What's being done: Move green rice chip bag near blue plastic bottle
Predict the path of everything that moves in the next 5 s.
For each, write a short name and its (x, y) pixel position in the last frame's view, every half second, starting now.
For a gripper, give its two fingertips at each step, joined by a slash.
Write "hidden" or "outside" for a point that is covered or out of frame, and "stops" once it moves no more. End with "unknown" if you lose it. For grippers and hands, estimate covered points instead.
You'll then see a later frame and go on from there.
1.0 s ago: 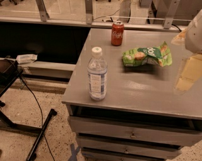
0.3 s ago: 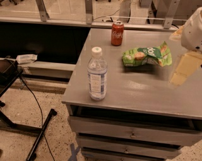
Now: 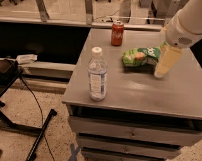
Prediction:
green rice chip bag: (148, 56) (148, 56) (150, 54) (154, 52) (163, 48) (164, 48) (163, 56) (160, 67) (159, 74) (153, 79) (147, 84)
robot gripper: (158, 75)/(161, 32) (147, 69)/(151, 41) (146, 63)/(151, 44) (152, 57)/(155, 43) (161, 51)/(163, 40) (160, 53)/(162, 39) (157, 61)/(159, 47) (154, 72)/(156, 57) (155, 80)/(157, 63) (146, 87)/(149, 71) (140, 93)/(143, 78)

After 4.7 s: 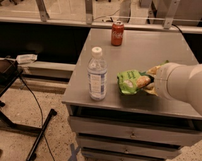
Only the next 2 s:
green rice chip bag: (150, 81) (145, 86) (143, 87) (142, 87) (141, 87)
robot gripper: (143, 89)/(147, 73) (139, 95)/(141, 80) (143, 98)/(143, 73) (151, 100)/(151, 60) (159, 101)/(158, 47)

